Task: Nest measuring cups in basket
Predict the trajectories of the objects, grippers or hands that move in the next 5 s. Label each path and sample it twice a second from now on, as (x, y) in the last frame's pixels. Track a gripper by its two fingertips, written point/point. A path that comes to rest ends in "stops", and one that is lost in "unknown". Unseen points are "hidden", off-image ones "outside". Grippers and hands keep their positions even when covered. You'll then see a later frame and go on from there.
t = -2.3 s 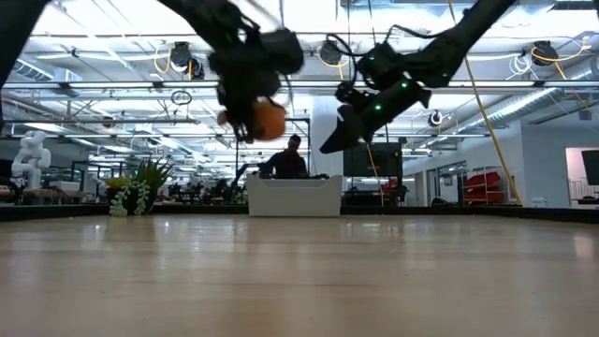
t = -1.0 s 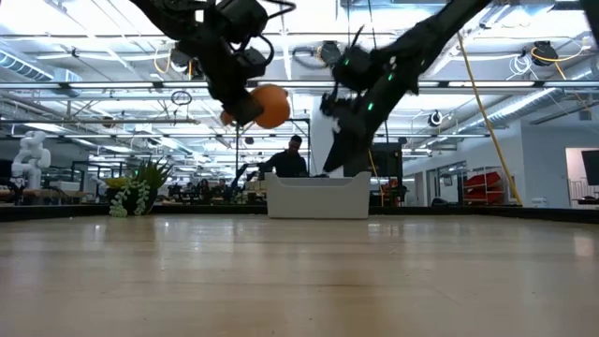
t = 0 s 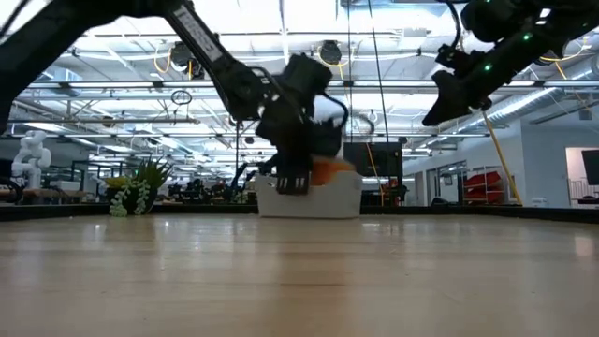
orange measuring cup: (325, 174) (321, 176) (317, 178) (314, 181) (310, 183) stops
robot's left gripper: (306, 156)/(306, 164) (311, 160)/(308, 170) (307, 166)/(303, 180) (309, 149)/(304, 175) (306, 159)/(301, 180) (298, 159)/(300, 178) (297, 165)/(304, 172) (302, 152)/(309, 154) (304, 147)/(307, 149) (296, 163)/(297, 163) (298, 174)/(299, 174)

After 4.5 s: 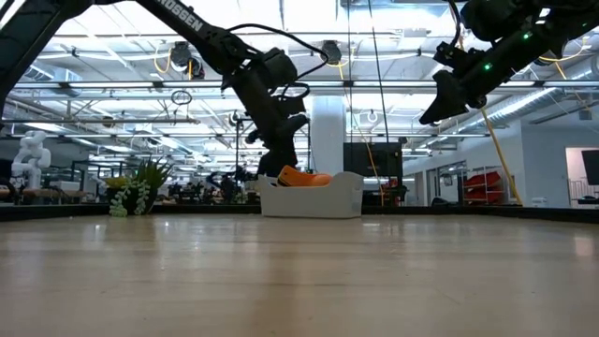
white plastic basket: (311, 196) (311, 196) (311, 196) (311, 196) (311, 196) (310, 196) (305, 196) (295, 196) (291, 196) stops
orange measuring cup: (309, 184) (311, 185) (312, 187) (312, 187) (312, 187) (312, 187) (309, 187) (303, 186) (303, 183) (304, 170) (297, 175)
robot's left gripper: (296, 163)/(297, 163) (298, 174)/(299, 174) (289, 176)/(290, 176) (289, 175)/(298, 177) (284, 175)/(292, 181) (285, 186)/(292, 192) (286, 195)/(293, 200) (281, 205)/(287, 210) (281, 204)/(283, 207) (288, 156)/(288, 163) (280, 157)/(279, 167)

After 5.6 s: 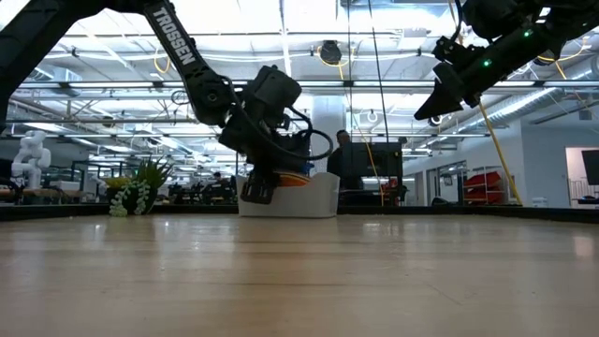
white plastic basket: (288, 195) (286, 184) (290, 182) (297, 191) (299, 196) (299, 196) (299, 196) (299, 196) (301, 196) (305, 196) (309, 196)
orange measuring cup: (288, 181) (292, 187) (296, 183) (300, 183) hidden hidden hidden (303, 187) hidden hidden hidden
red measuring cup: hidden (294, 182) (297, 177) (299, 179) (298, 184) (298, 186) (298, 186) (299, 184) (302, 183) (306, 183) (309, 183)
robot's left gripper: (281, 166)/(276, 184) (285, 168)/(279, 189) (279, 168)/(272, 191) (280, 165)/(273, 189) (297, 141)/(296, 155) (295, 138)/(297, 144) (281, 154)/(282, 161) (286, 180)/(287, 190) (293, 179)/(293, 189) (296, 162)/(295, 170) (290, 185)/(288, 194)

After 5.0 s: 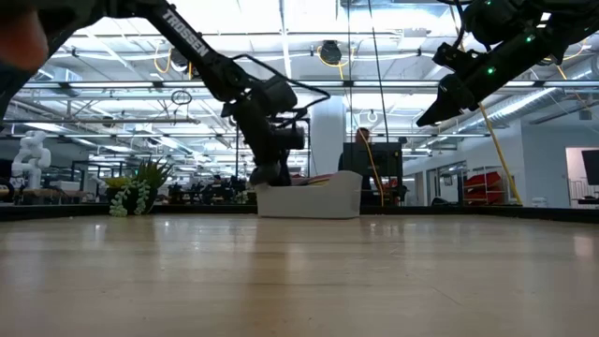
red measuring cup: (309, 183) (312, 181) (308, 183) (304, 184) (303, 184) (302, 183) (301, 183) stops
robot's left gripper: (290, 185)/(288, 194) (295, 189)/(292, 198) (294, 182)/(291, 191) (291, 186)/(289, 192) (291, 185)/(288, 194) (288, 197)/(286, 205) (289, 199)/(287, 206) (287, 201)/(286, 207) (285, 206)/(285, 206) (291, 194)/(291, 197) (290, 189)/(290, 198)

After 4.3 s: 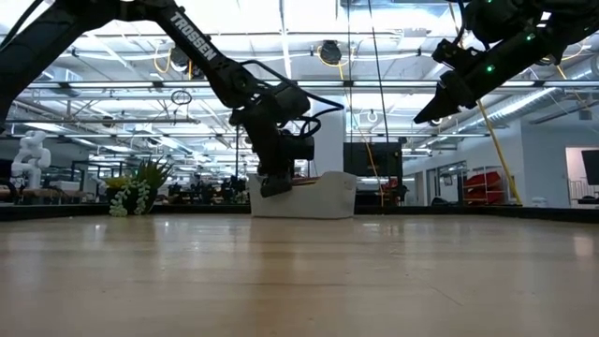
white plastic basket: (303, 196) (303, 196) (303, 196) (303, 196) (301, 196) (291, 196) (290, 196) (298, 196) stops
red measuring cup: (298, 183) (297, 183) (296, 183) (296, 183) (293, 183) (285, 182) (284, 182) (294, 183) stops
robot's left gripper: (293, 196)/(293, 196) (290, 186)/(290, 196) (288, 194)/(286, 200) (286, 192)/(284, 198) (285, 194)/(283, 198) (275, 207)/(272, 211) (275, 208)/(274, 211) (281, 199)/(281, 199) (283, 178)/(283, 178) (287, 147)/(287, 147) (294, 154)/(294, 155)
robot's right gripper: (416, 119)/(417, 119) (417, 119)/(417, 119) (416, 119)/(417, 119) (416, 119)/(417, 119) (416, 120)/(417, 120) (419, 128)/(420, 128) stops

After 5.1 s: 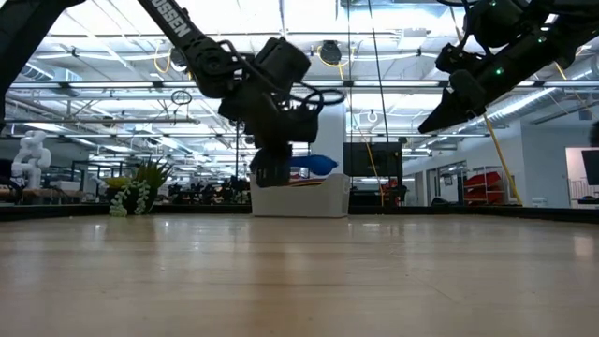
blue measuring cup: (314, 164) (306, 182) stops
robot's left gripper: (289, 158)/(289, 158) (285, 167)/(284, 175) (269, 152)/(272, 165) (258, 126)/(262, 127) (240, 132)/(240, 132) (240, 76)/(240, 75) (231, 63)/(231, 61) (229, 78)/(229, 78) (191, 91)/(191, 91) (171, 95)/(171, 94) (170, 83)/(170, 82)
robot's right gripper: (421, 128)/(422, 129) (418, 124)/(418, 124) (418, 124)/(418, 124) (415, 119)/(415, 119) (412, 138)/(412, 138) (346, 160)/(346, 160) (329, 200)/(329, 200) (337, 191)/(337, 191) (383, 123)/(383, 123) (433, 117)/(433, 117) (433, 133)/(433, 133)

